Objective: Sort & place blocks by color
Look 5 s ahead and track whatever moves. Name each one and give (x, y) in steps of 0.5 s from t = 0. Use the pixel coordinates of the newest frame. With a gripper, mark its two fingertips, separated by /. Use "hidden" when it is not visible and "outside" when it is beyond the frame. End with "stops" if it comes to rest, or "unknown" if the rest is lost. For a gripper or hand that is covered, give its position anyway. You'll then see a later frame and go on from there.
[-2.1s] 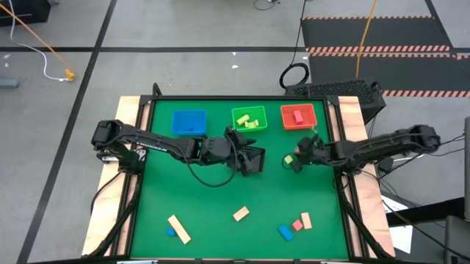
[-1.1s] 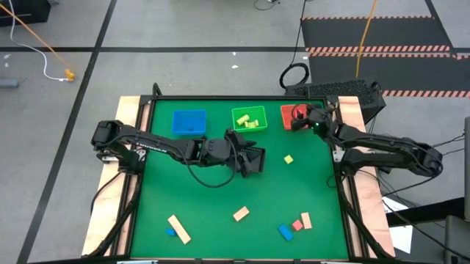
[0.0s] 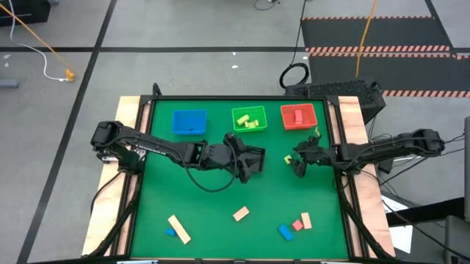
yellow-green cube: (289, 159) (288, 159) (288, 158) (285, 160) (277, 158) (267, 154) (263, 153) hidden (261, 145) (252, 130) hidden
robot's left gripper: (255, 149)/(260, 158) (255, 149)/(260, 158) (255, 149)/(260, 158) (255, 150)/(260, 159) (256, 149)/(261, 157) (259, 148)/(265, 154) (259, 148)/(266, 153) (262, 150)/(264, 151) (262, 146)/(263, 148) (249, 125)/(251, 126) (240, 118)/(242, 119)
robot's right gripper: (288, 159)/(293, 150) (286, 162)/(291, 153) (284, 161)/(288, 151) (284, 161)/(286, 157) (270, 160)/(271, 155) (263, 158)/(264, 151) (258, 157)/(259, 150) (257, 153)/(259, 146) (258, 157)/(261, 145) (272, 152)/(280, 140) (276, 170)/(281, 160)

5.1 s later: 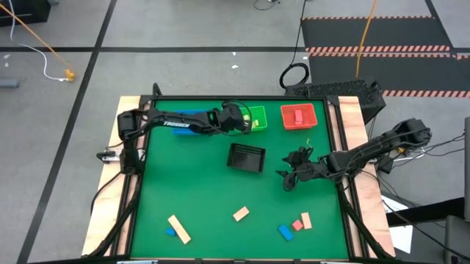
short wooden block: (306, 221) (306, 221) (306, 221) (306, 221) (306, 221) (306, 221) (308, 224) (292, 201) (277, 177) (263, 156) (257, 148)
robot's left gripper: (240, 118)/(243, 119) (244, 118)/(251, 121) (254, 147)/(259, 153) (253, 162)/(258, 169) (249, 163)/(253, 170) (248, 163)/(253, 170) (248, 163)/(253, 170) (247, 160)/(252, 168) (251, 160)/(254, 169) (250, 151)/(255, 159) (252, 145)/(258, 153)
robot's right gripper: (276, 170)/(282, 160) (276, 177)/(280, 166) (299, 188)/(307, 180) (301, 205)/(311, 200) (300, 210)/(312, 207) (301, 218)/(312, 215) (304, 218)/(308, 217) (292, 207)/(295, 204) (275, 175)/(277, 171) (264, 154)/(265, 149) (258, 147)/(260, 141)

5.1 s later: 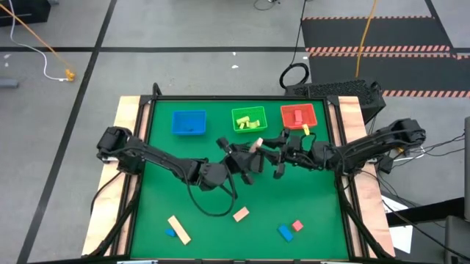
short wooden block: (256, 146) (253, 146) (250, 149) (250, 152) (251, 154) stops
red cube: (297, 225) (297, 225) (297, 225) (297, 225) (297, 225) (297, 225) (297, 225) (294, 223) (290, 193) (292, 141) (300, 112)
robot's left gripper: (252, 142)/(258, 150) (254, 143)/(255, 145) (249, 148)/(251, 150) (249, 154)/(251, 156) (246, 155)/(250, 159) (247, 159)/(252, 165) (252, 167)/(257, 173) (253, 169)/(258, 176) (253, 169)/(258, 176) (257, 166)/(262, 173) (261, 159)/(265, 165)
robot's right gripper: (257, 147)/(258, 142) (254, 152)/(256, 146) (272, 167)/(274, 157) (288, 188)/(292, 180) (296, 204)/(299, 195) (302, 221)/(298, 209) (301, 230)/(294, 218) (296, 229)/(292, 223) (285, 203)/(284, 197) (289, 137)/(293, 132) (299, 110)/(305, 108)

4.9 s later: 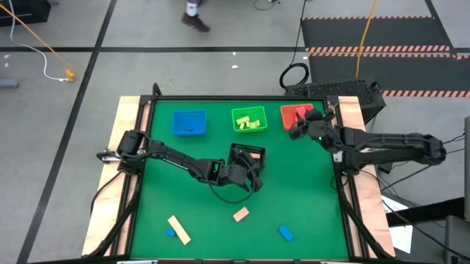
red cube: (300, 112) (297, 113) (292, 114) (289, 115) stops
long wooden block: (179, 230) (179, 230) (179, 230) (179, 230) (179, 230) (179, 230) (178, 230) (174, 229) (174, 223) (187, 208) (220, 172)
robot's left gripper: (261, 160)/(265, 166) (260, 157)/(265, 164) (260, 157)/(265, 163) (250, 162)/(254, 169) (199, 196)/(206, 200) (174, 217)/(183, 217) (172, 228)/(180, 226) (167, 223)/(175, 221) (169, 216)/(176, 216) (186, 199)/(192, 199) (223, 166)/(227, 169)
robot's right gripper: (297, 113)/(302, 110) (300, 109)/(305, 107) (295, 112)/(302, 109) (293, 113)/(303, 108) (285, 121)/(294, 114) (284, 123)/(292, 116) (284, 123)/(292, 116) (284, 123)/(292, 116) (284, 123)/(292, 116) (284, 122)/(292, 115) (278, 127)/(286, 121)

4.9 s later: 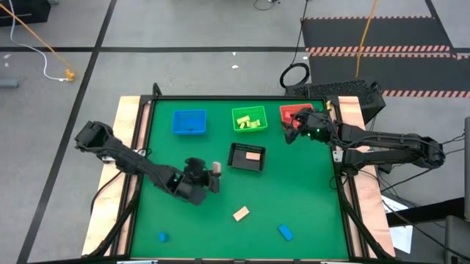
long wooden block: (216, 176) (236, 157) (240, 147) (235, 132) (239, 133) (241, 133) (248, 136) (251, 147) (249, 150) (246, 162) (245, 165)
robot's left gripper: (216, 171)/(220, 173) (237, 151)/(241, 155) (240, 140)/(243, 145) (233, 127)/(237, 128) (236, 128)/(240, 129) (238, 129)/(241, 130) (236, 129)/(245, 133) (239, 130)/(246, 134) (248, 145)/(251, 152) (240, 189)/(243, 194) (197, 230)/(206, 231)
robot's right gripper: (281, 122)/(289, 116) (267, 148)/(270, 140) (259, 161)/(258, 151) (248, 147)/(252, 136) (241, 143)/(247, 132) (242, 138)/(243, 137) (254, 139)/(255, 137) (257, 156)/(258, 154) (253, 159)/(254, 157) (252, 160)/(254, 155) (246, 160)/(250, 151)

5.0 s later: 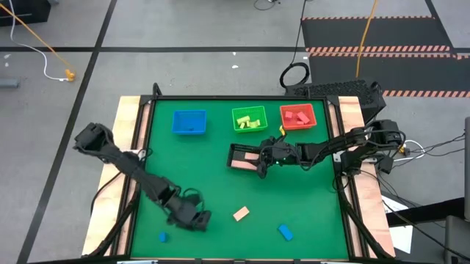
small blue block: (163, 237) hidden hidden hidden hidden hidden (240, 175) (245, 168) (245, 166) (245, 165) (244, 157)
robot's left gripper: (197, 230)/(206, 231) (161, 245)/(174, 243) (152, 237)/(165, 235) (156, 236)/(164, 235) (165, 234)/(169, 234) (202, 207)/(205, 208) (242, 173)/(244, 175) (244, 167)/(246, 169) (245, 164)/(246, 165) stops
robot's right gripper: (246, 160)/(250, 151) (246, 160)/(250, 151) (248, 161)/(252, 152) (248, 161)/(252, 152) (248, 161)/(252, 152) (248, 161)/(251, 152) (246, 180)/(245, 171) (244, 177)/(242, 168) (242, 171)/(241, 166) stops

